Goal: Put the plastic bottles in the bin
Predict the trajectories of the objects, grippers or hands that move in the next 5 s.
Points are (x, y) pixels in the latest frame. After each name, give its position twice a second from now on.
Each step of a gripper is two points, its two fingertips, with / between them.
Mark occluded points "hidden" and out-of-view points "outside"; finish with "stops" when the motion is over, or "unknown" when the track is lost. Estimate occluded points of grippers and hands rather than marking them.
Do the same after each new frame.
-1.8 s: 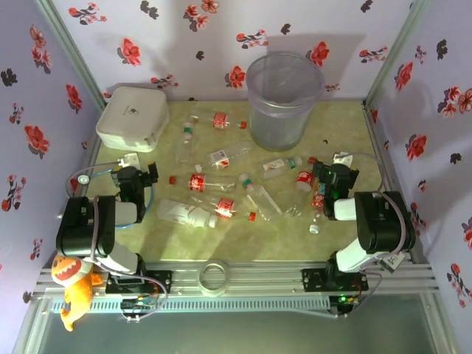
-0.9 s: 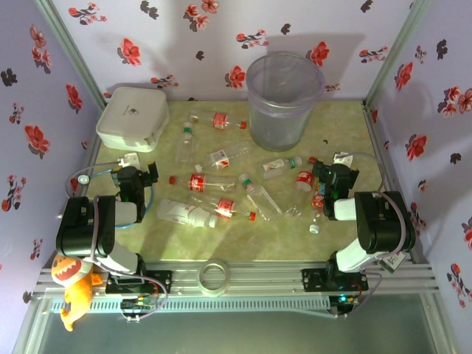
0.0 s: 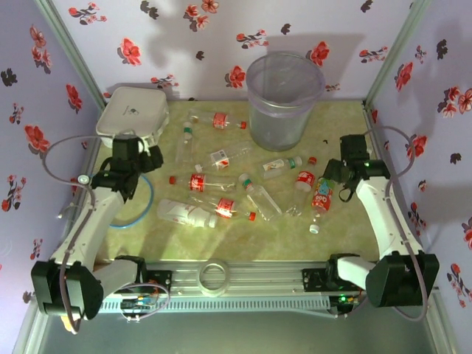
bottle with colorful label: (320, 205) (320, 205) (322, 205) (323, 203) (345, 122) (318, 59) (291, 72) (283, 95) (279, 114) (278, 120) (278, 120)
robot's left gripper: (126, 161)/(153, 152) (151, 168)/(176, 160) (156, 166)/(180, 159) (160, 164)/(184, 156) (166, 161)/(189, 153) (175, 159)/(198, 151) (178, 160)/(201, 151) stops
robot's right gripper: (334, 173)/(358, 183) (317, 200)/(335, 208) (317, 203)/(331, 208) (318, 201)/(331, 206) (339, 131)/(353, 138) (313, 51)/(324, 56) (281, 77)/(290, 80) (273, 99)/(285, 102) (270, 100)/(288, 102) (270, 77)/(293, 80) (298, 84)/(325, 88)

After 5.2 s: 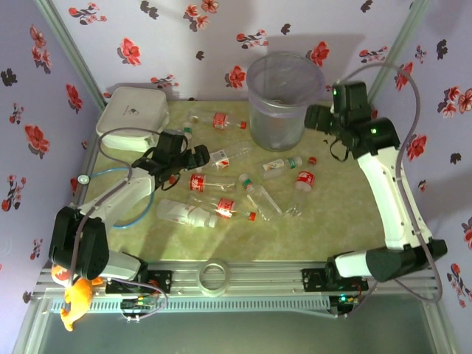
red-capped cola bottle: (302, 187) (302, 187) (302, 187) (303, 188) (307, 189) stops
robot's left gripper: (181, 161)/(204, 154) (182, 160)/(205, 153) (183, 161)/(206, 155) (183, 162)/(207, 155) (184, 162)/(207, 155) (185, 162)/(208, 156) (182, 166)/(205, 160) (179, 170)/(202, 163) stops
robot's right gripper: (313, 115)/(340, 120) (305, 185)/(328, 192) (292, 191)/(314, 198) (292, 194)/(311, 201) (304, 186)/(322, 192) (319, 149)/(339, 154) (305, 90)/(323, 94) (283, 87)/(303, 89) (303, 148)/(328, 151) (301, 182)/(323, 187) (299, 192)/(316, 197)

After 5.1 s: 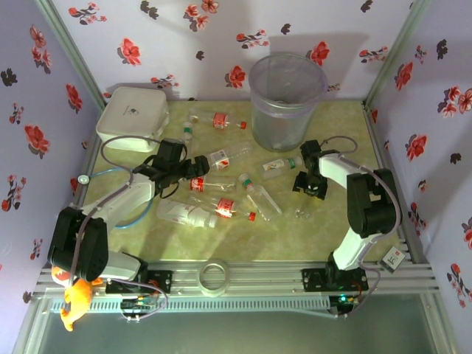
red-capped cola bottle: (309, 190) (323, 169) (312, 141) (302, 112) (291, 84) (287, 93) (285, 99) (282, 106) stops
robot's right gripper: (300, 192)/(315, 197) (314, 168)/(328, 172) (315, 80)/(329, 84) (294, 64)/(306, 68) (284, 83)/(295, 87) (276, 90)/(290, 94) (270, 97)/(288, 101) (277, 71)/(298, 76) (285, 91)/(311, 91) (270, 170)/(295, 162) (252, 202)/(274, 191)

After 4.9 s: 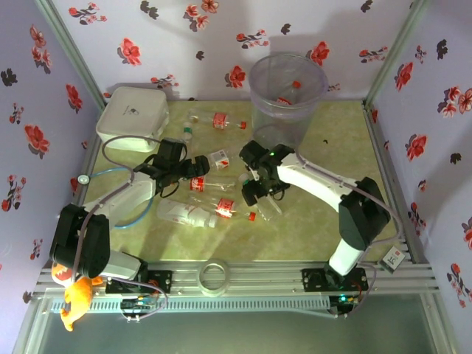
clear bottle with green neck band: (261, 198) (261, 197) (262, 197) (262, 197) (263, 198) (261, 198) (260, 177) (281, 111) (301, 66) (300, 72) (294, 90)
robot's left gripper: (181, 171)/(204, 165) (181, 173)/(204, 166) (181, 173)/(204, 166) (181, 173)/(204, 166) (181, 173)/(204, 166) (180, 173)/(203, 166) (180, 173)/(203, 167) (180, 175)/(203, 168) (178, 174)/(202, 168) (175, 177)/(199, 171) (161, 189)/(187, 183)
robot's right gripper: (253, 200)/(276, 189) (252, 207)/(271, 199) (255, 208)/(271, 201) (255, 187)/(273, 179) (255, 204)/(273, 195) (256, 209)/(270, 203) (255, 193)/(269, 187) (274, 120)/(290, 117) (295, 63)/(311, 64) (289, 86)/(303, 87) (283, 96)/(299, 97)

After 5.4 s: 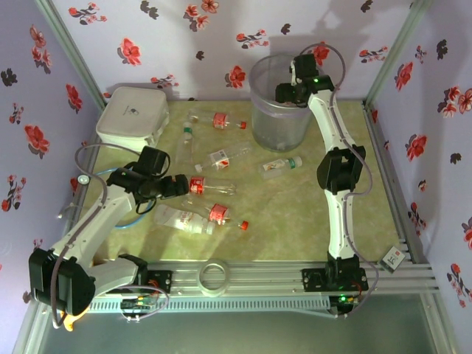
clear bottle with green neck band: (186, 144) (186, 144) (186, 144) (187, 138) (188, 128) (192, 121) (208, 126) (210, 126) (217, 123) (258, 94) (285, 76)
robot's left gripper: (155, 193)/(182, 187) (160, 169)/(186, 164) (172, 140)/(196, 138) (174, 147)/(194, 147) (179, 146)/(191, 146) (187, 122)/(198, 117) (204, 136)/(211, 128) (208, 134)/(213, 124) (206, 136)/(216, 117) (184, 128)/(195, 111) (184, 154)/(200, 138)
robot's right gripper: (281, 97)/(301, 97) (280, 88)/(305, 88) (295, 67)/(325, 69) (301, 111)/(330, 114) (287, 140)/(313, 143) (240, 142)/(261, 142) (215, 140)/(234, 141) (208, 143)/(225, 144) (212, 140)/(225, 141) (248, 121)/(264, 120) (285, 85)/(302, 86)

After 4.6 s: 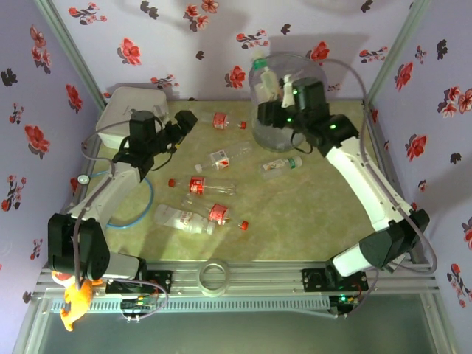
clear bottle with green neck band: (268, 87) (289, 73) (292, 85) (289, 100) (285, 113) (284, 118) stops
robot's left gripper: (184, 135)/(196, 118) (183, 156)/(200, 141) (181, 159)/(199, 146) (180, 160)/(199, 147) (180, 160)/(199, 147) (183, 159)/(204, 148) (233, 155)/(253, 165) (255, 158)/(271, 170) (267, 171)/(280, 181) (255, 169)/(269, 179) (242, 162)/(259, 170)
robot's right gripper: (261, 110)/(278, 110) (286, 85)/(302, 85) (286, 95)/(302, 95) (282, 96)/(303, 95) (288, 81)/(310, 81) (319, 85)/(342, 88) (333, 122)/(355, 130) (323, 157)/(343, 167) (297, 166)/(313, 180) (284, 162)/(303, 172) (279, 169)/(300, 173)

